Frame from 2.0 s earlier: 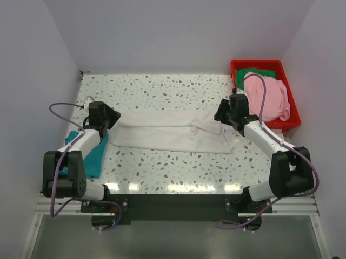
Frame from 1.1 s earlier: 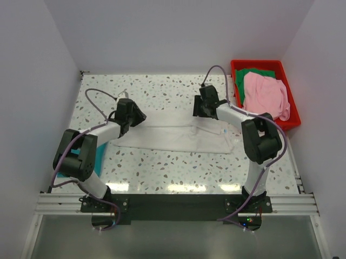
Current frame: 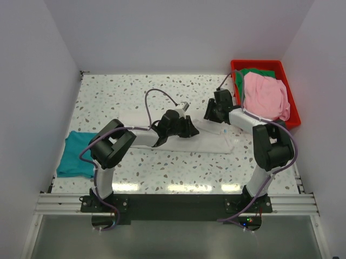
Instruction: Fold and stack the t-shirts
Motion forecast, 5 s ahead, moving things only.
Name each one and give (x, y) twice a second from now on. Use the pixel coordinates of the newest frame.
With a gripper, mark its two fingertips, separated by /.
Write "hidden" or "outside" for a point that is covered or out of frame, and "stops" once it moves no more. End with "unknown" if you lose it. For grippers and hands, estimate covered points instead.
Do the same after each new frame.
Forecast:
robot's left gripper: (196, 132)/(198, 132) (190, 130)/(192, 130) (188, 129)/(191, 128) (193, 123)/(196, 123) (193, 130)/(194, 130) (192, 130)/(194, 130) (194, 128)/(196, 127) (197, 125)/(199, 125) (194, 126)/(195, 126) (192, 124)/(195, 124) (186, 112)/(189, 112)
robot's right gripper: (205, 117)/(211, 119) (205, 121)/(211, 122) (206, 119)/(212, 121) (206, 117)/(212, 119) (208, 117)/(213, 119) (207, 116)/(212, 117) (205, 111)/(211, 113) (205, 111)/(211, 113) (205, 112)/(210, 113) (201, 109)/(207, 111) (190, 113)/(196, 113)

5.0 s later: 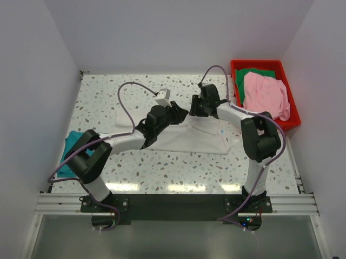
robot's left gripper: (184, 111)/(187, 111) (170, 114)/(173, 113) (178, 117)/(181, 116) (189, 116)/(192, 116) (191, 117)/(194, 117) (195, 124)/(198, 124) (195, 127)/(198, 128) (193, 130)/(196, 131) (191, 134)/(193, 135) (189, 133)/(193, 135) (191, 129)/(193, 130)
robot's right gripper: (190, 114)/(196, 114) (192, 122)/(196, 122) (190, 130)/(194, 130) (187, 131)/(192, 131) (200, 120)/(205, 121) (208, 119)/(214, 120) (209, 121)/(214, 122) (207, 120)/(212, 121) (206, 122)/(211, 123) (206, 134)/(210, 134) (205, 139)/(208, 140)

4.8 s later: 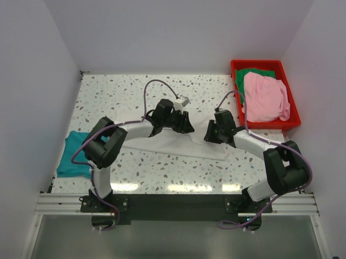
white t-shirt: (171, 134) (171, 134) (172, 133) (174, 131) (176, 131) (178, 131) (180, 137) stops
robot's left gripper: (190, 129)/(194, 130) (191, 137)/(192, 137) (191, 136)/(192, 136) (197, 124)/(202, 124) (160, 125)/(164, 125) (150, 145)/(152, 145) (175, 157)/(177, 157) (178, 142)/(183, 142) (166, 140)/(171, 140) (161, 146)/(165, 146) (158, 151)/(163, 150)
robot's right gripper: (204, 138)/(208, 139) (206, 140)/(209, 140) (207, 133)/(210, 134) (202, 108)/(207, 109) (207, 109)/(213, 110) (207, 123)/(212, 124) (199, 103)/(204, 104) (200, 97)/(205, 97) (199, 99)/(203, 100) (200, 100)/(201, 100) (202, 99)/(202, 99)

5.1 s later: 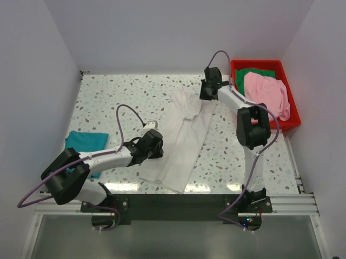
white t-shirt: (181, 140) (181, 140) (181, 140) (183, 139) (186, 128) (187, 123) stops
robot's left gripper: (158, 152)/(162, 151) (157, 153)/(162, 153) (158, 153)/(163, 153) (163, 159)/(167, 160) (177, 147)/(180, 147) (174, 137)/(180, 137) (156, 160)/(164, 160) (158, 164)/(166, 164) (157, 164)/(165, 165) (162, 164)/(164, 164) (165, 175)/(165, 175)
robot's right gripper: (202, 98)/(202, 98) (208, 105)/(208, 105) (205, 107)/(214, 109) (203, 110)/(210, 111) (194, 93)/(202, 94) (194, 87)/(210, 88) (202, 139)/(211, 140) (201, 165)/(210, 166) (199, 168)/(208, 169) (203, 170)/(204, 171) (209, 176)/(209, 176)

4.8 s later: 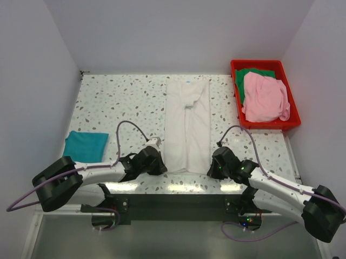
white t-shirt: (187, 126) (186, 123) (186, 119) (186, 115) (186, 113) (186, 113) (185, 112) (185, 112) (185, 112) (185, 112) (186, 117)
robot's left gripper: (166, 170)/(166, 170) (164, 172)/(164, 172) (166, 131)/(166, 131) (165, 116)/(165, 116) (159, 109)/(167, 107) (176, 117)/(176, 117) (179, 114)/(179, 114) (171, 107)/(176, 105) (173, 105)/(176, 104) (174, 110)/(176, 110) (171, 115)/(172, 115)
robot's right gripper: (208, 174)/(208, 174) (212, 169)/(212, 169) (204, 132)/(204, 132) (205, 110)/(205, 110) (203, 105)/(212, 108) (190, 113)/(192, 113) (185, 109)/(187, 109) (190, 105)/(192, 105) (194, 106)/(196, 106) (182, 106)/(184, 106) (186, 114)/(187, 114)

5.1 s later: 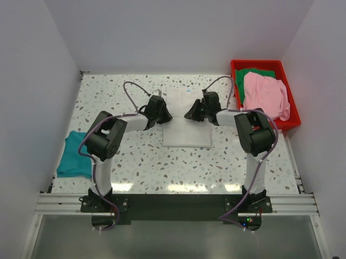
white t-shirt: (187, 119) (181, 133) (181, 136) (180, 136) (176, 135) (177, 138) (177, 138) (177, 138) (177, 138) (177, 143) (177, 146)
robot's left gripper: (170, 118)/(171, 118) (160, 132)/(162, 131) (160, 134)/(161, 134) (158, 137)/(159, 136) (153, 141)/(155, 140) (148, 139)/(155, 136) (147, 163)/(156, 161) (151, 172)/(160, 169) (155, 171)/(157, 170) (153, 171)/(153, 171) (152, 175)/(152, 175)
robot's right gripper: (186, 116)/(187, 117) (178, 131)/(180, 131) (189, 134)/(190, 135) (194, 138)/(196, 139) (191, 133)/(193, 134) (202, 136)/(207, 137) (200, 160)/(207, 161) (197, 166)/(204, 168) (201, 166)/(202, 166) (199, 167)/(199, 167) (201, 177)/(201, 177)

